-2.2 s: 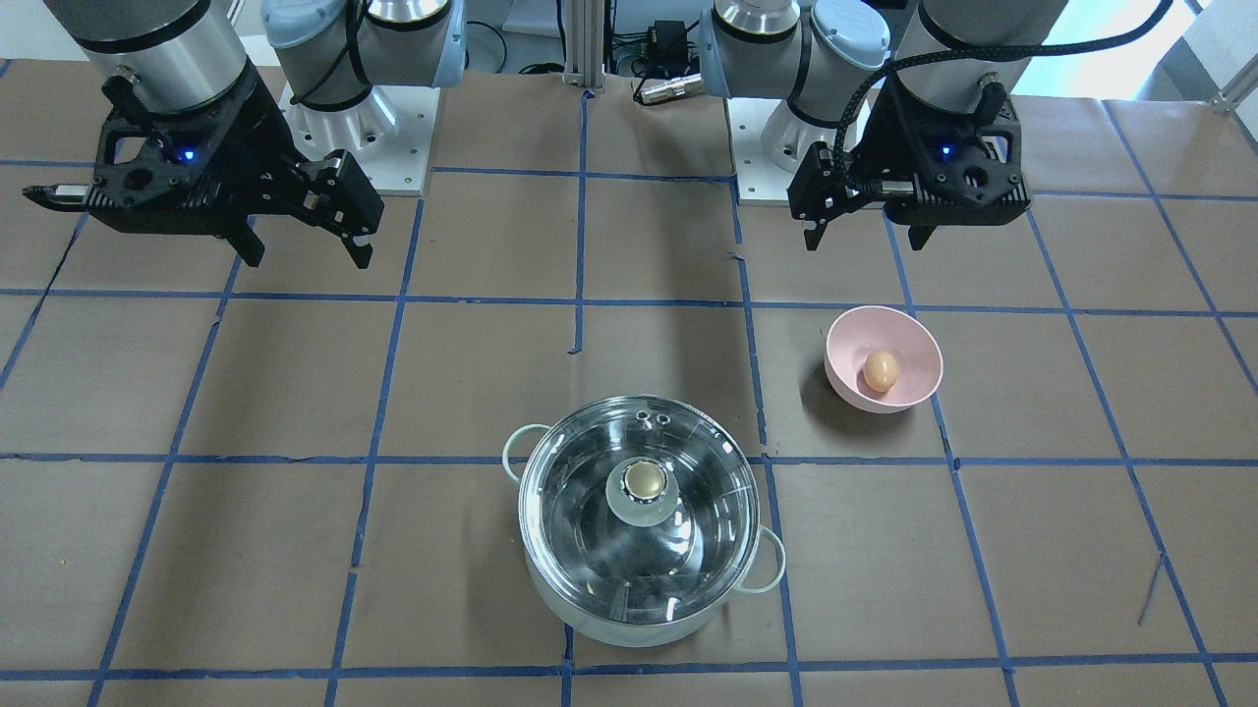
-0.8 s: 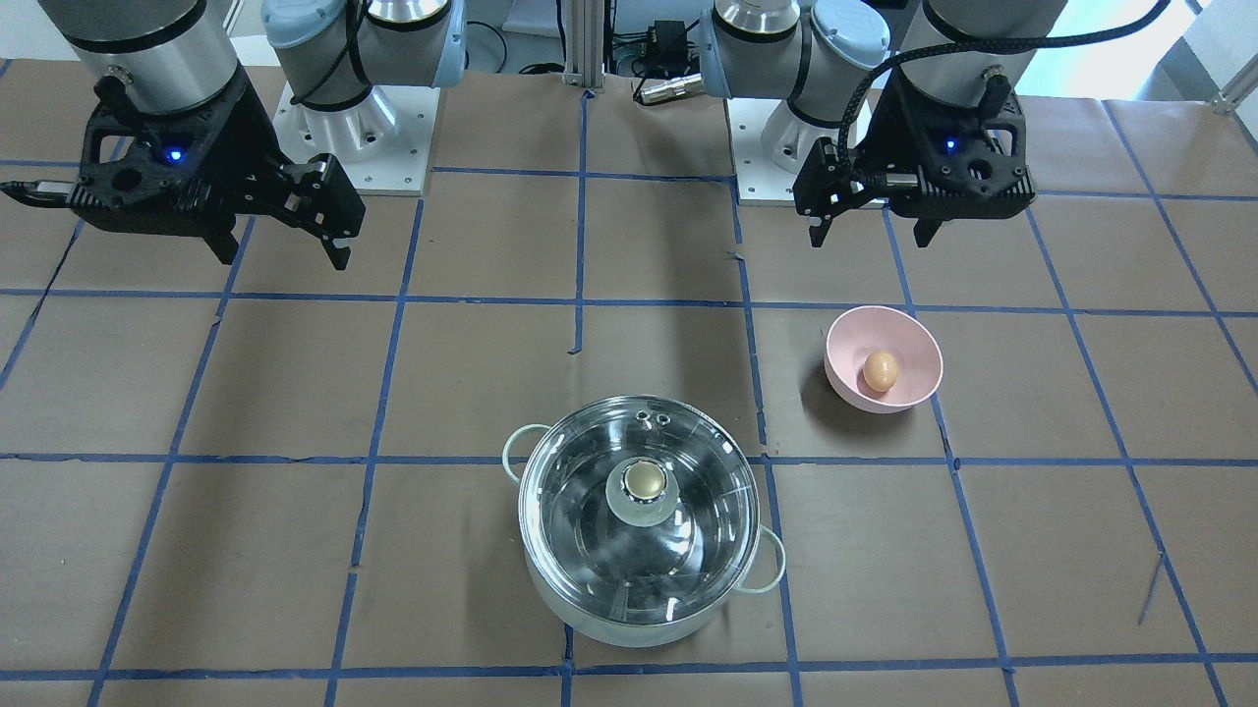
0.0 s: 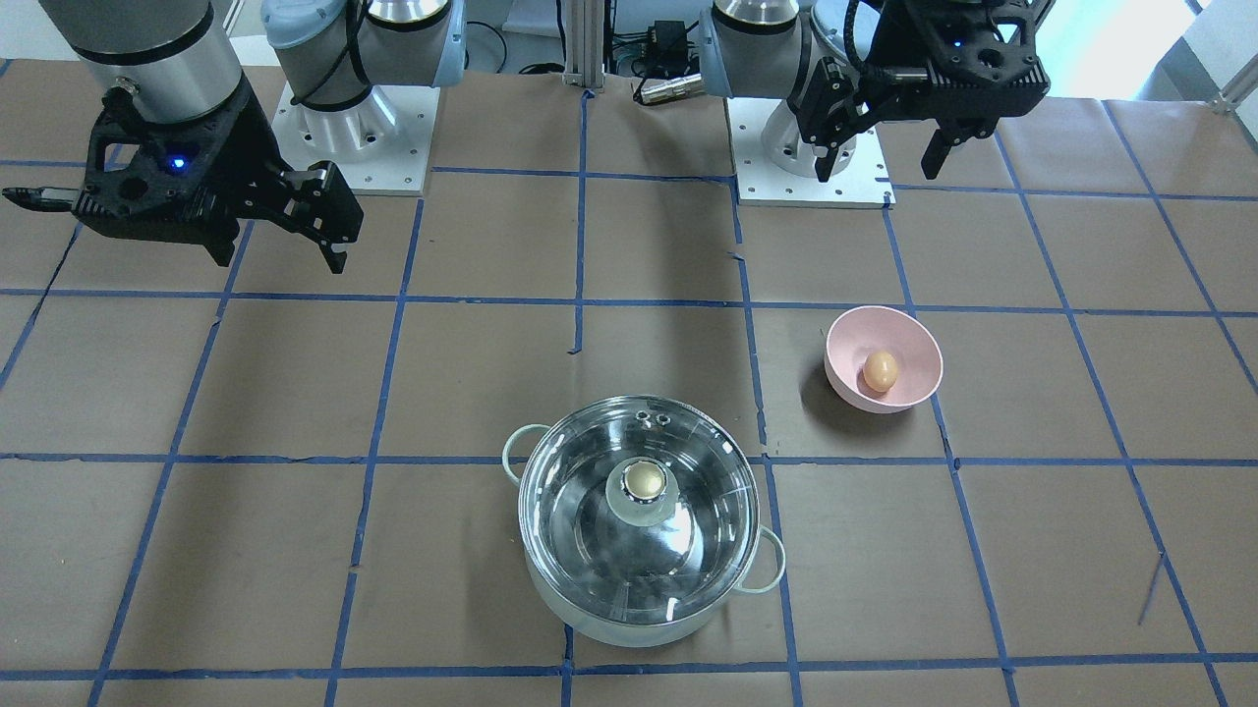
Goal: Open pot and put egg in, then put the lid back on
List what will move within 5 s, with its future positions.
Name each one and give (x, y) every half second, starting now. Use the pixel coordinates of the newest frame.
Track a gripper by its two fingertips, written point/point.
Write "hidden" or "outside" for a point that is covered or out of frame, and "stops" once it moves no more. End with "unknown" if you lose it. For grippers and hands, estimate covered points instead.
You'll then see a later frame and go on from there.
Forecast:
glass pot lid: (639, 507) (639, 507) (639, 507) (639, 507) (639, 507) (639, 507) (639, 507) (626, 487) (603, 455) (468, 386) (322, 315)
robot's left gripper: (921, 177)/(824, 179) (937, 227)/(847, 233) (934, 280)/(848, 283) (928, 294)/(845, 295) (937, 315)/(861, 316) (913, 284)/(836, 277) (911, 290)/(834, 280) (922, 312)/(852, 304) (939, 365)/(870, 358) (904, 361)/(840, 353) (892, 361)/(829, 353)
robot's right gripper: (333, 268)/(228, 259) (327, 265)/(220, 255) (391, 289)/(285, 287) (578, 390)/(480, 400) (671, 445)/(577, 453) (689, 485)/(597, 490) (684, 492)/(598, 496) (667, 496)/(618, 500) (642, 437)/(588, 443) (417, 330)/(358, 337) (342, 289)/(285, 297)

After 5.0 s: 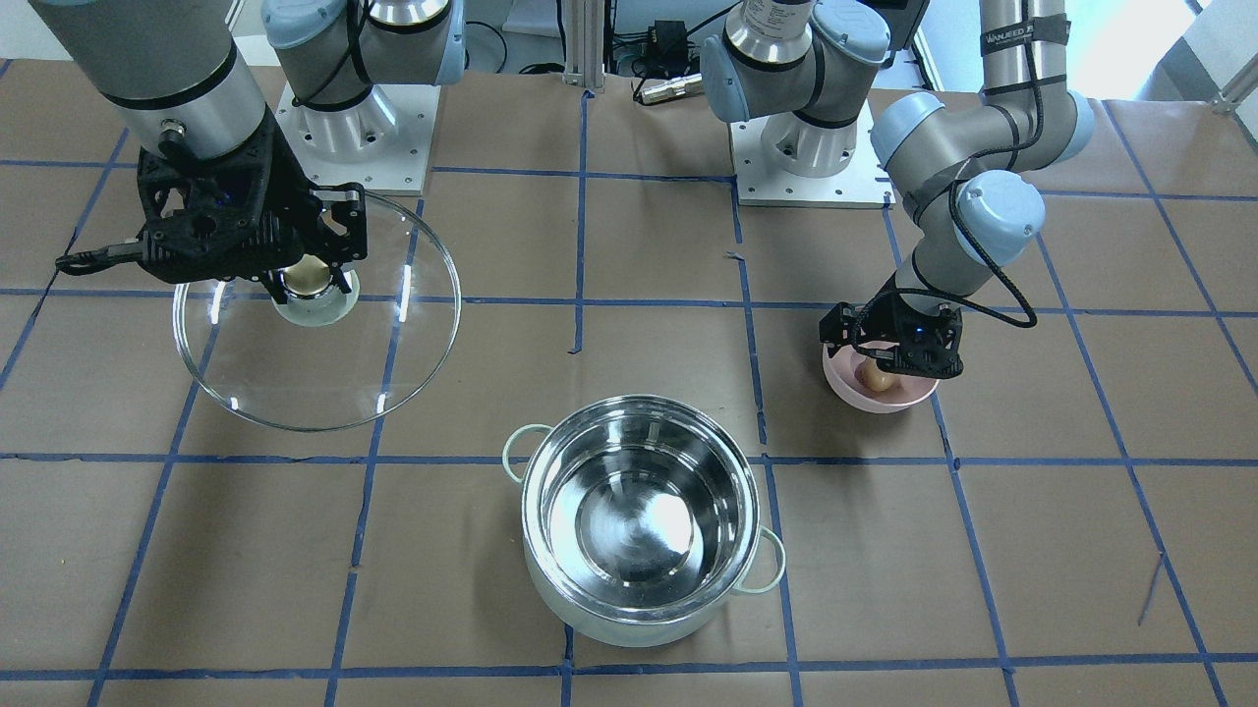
robot's left gripper: (892, 361)/(829, 353) (902, 372)/(839, 365) (906, 386)/(842, 379) (903, 384)/(840, 378) (899, 378)/(837, 372) (896, 379)/(834, 372) (891, 380)/(841, 375) (881, 381)/(849, 378) (881, 381)/(848, 378) (884, 382)/(851, 379) (903, 381)/(869, 378)

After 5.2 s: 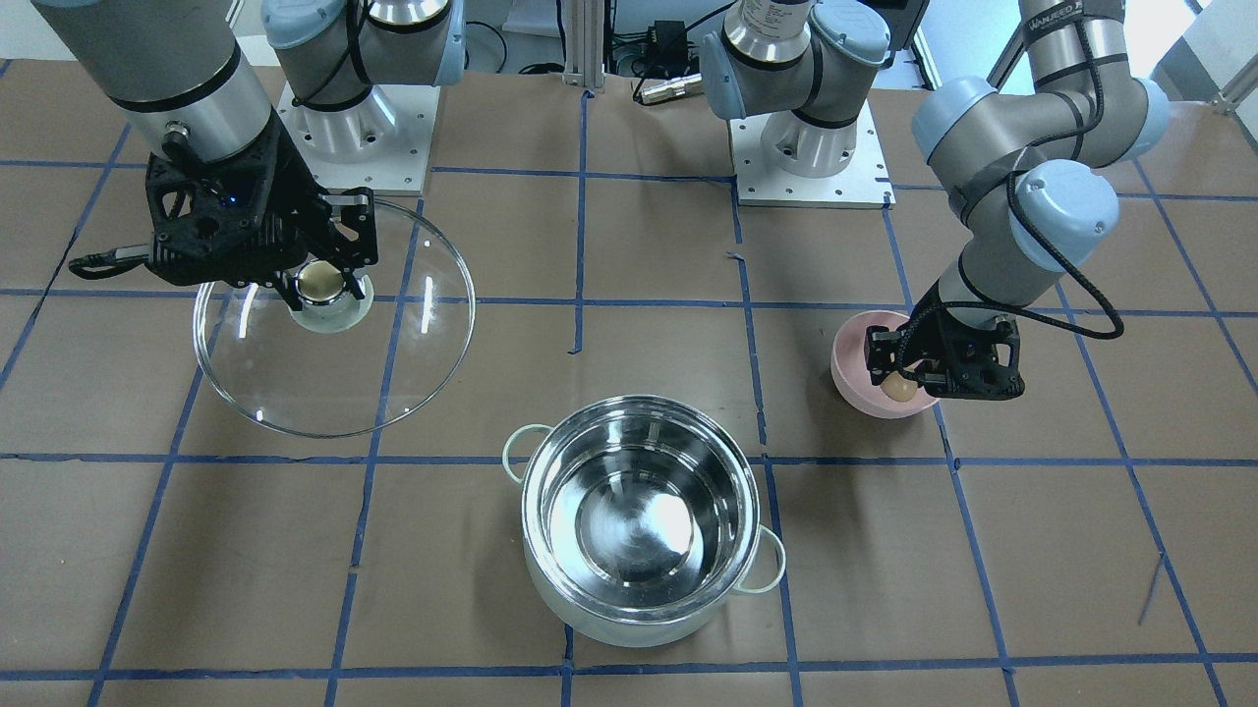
glass pot lid: (336, 318) (338, 317) (340, 316) (342, 314) (343, 315) (343, 316) (356, 322) (435, 361) (519, 417) (603, 474) (641, 502)
brown egg: (898, 383) (830, 428) (761, 473) (693, 517) (693, 524) (698, 527) stops
robot's left gripper: (909, 381)/(874, 379) (870, 395)/(829, 396) (753, 466)/(708, 464) (710, 517)/(665, 513) (739, 503)/(658, 494) (852, 369)/(765, 366) (907, 218)/(812, 214) (913, 186)/(817, 181) (930, 211)/(830, 205) (940, 223)/(839, 218) (952, 227)/(853, 223)
robot's right gripper: (356, 294)/(300, 303) (356, 291)/(300, 300) (359, 290)/(303, 300) (363, 289)/(307, 299) (363, 289)/(308, 299) (364, 289)/(309, 299) (366, 291)/(310, 301) (459, 338)/(403, 347) (592, 455)/(540, 465) (666, 479)/(618, 492) (675, 482)/(627, 496)

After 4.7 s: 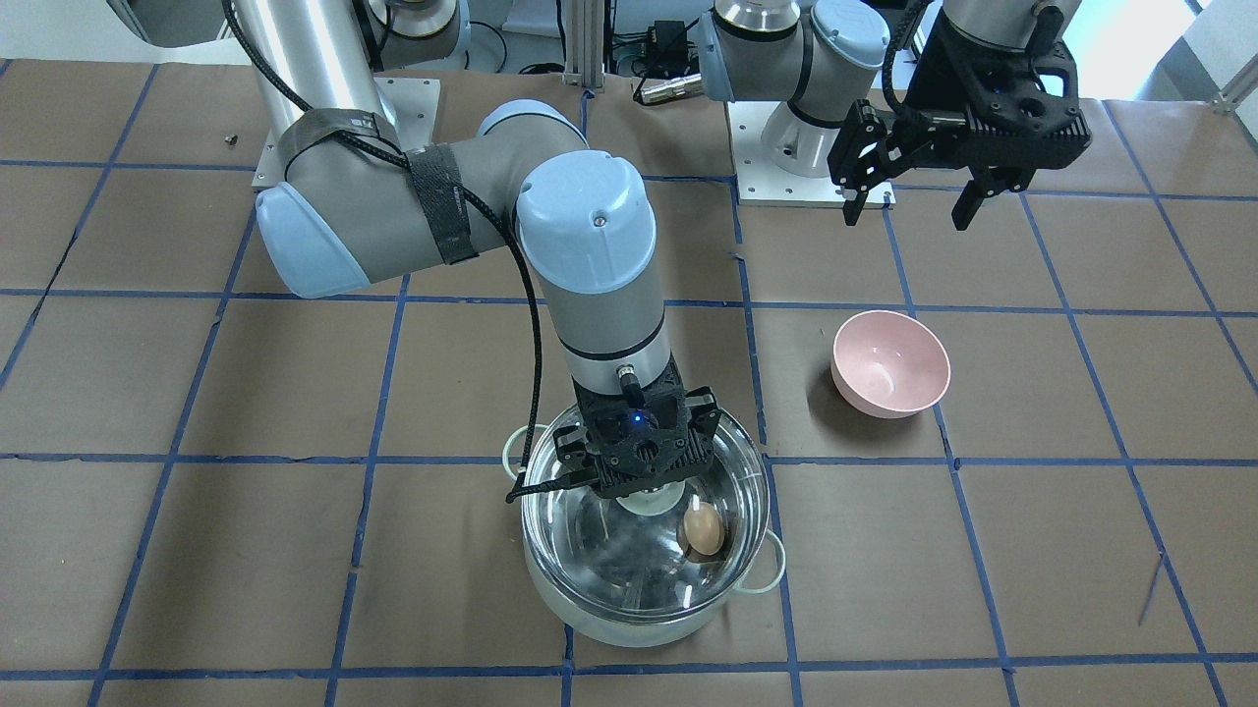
robot's right gripper: (673, 479)/(626, 492) (673, 484)/(626, 499) (661, 486)/(614, 500) (663, 488)/(615, 501) (665, 491)/(618, 504) (666, 491)/(619, 504) (668, 492)/(620, 504) (668, 492)/(620, 504) (668, 492)/(620, 503) (676, 487)/(610, 502) (683, 440)/(589, 462)

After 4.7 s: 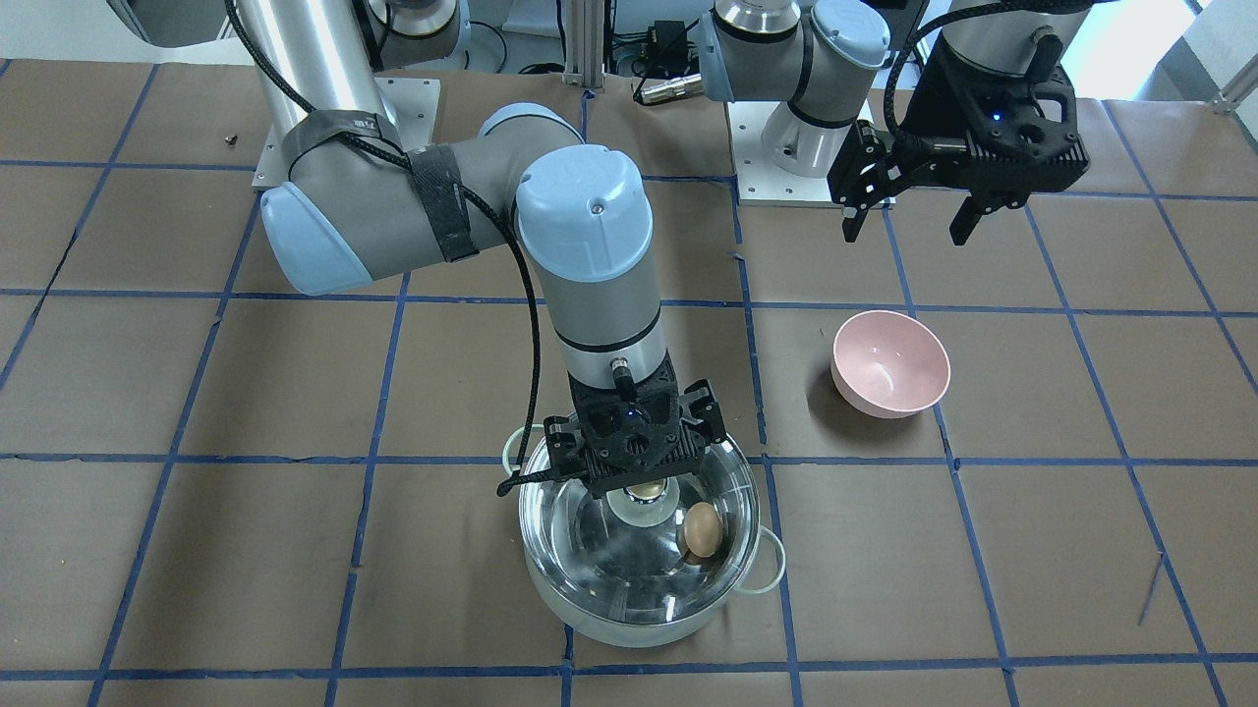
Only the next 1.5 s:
robot's right gripper: (683, 477)/(604, 495) (654, 391)/(554, 414) (466, 298)/(364, 313) (401, 272)/(298, 277)

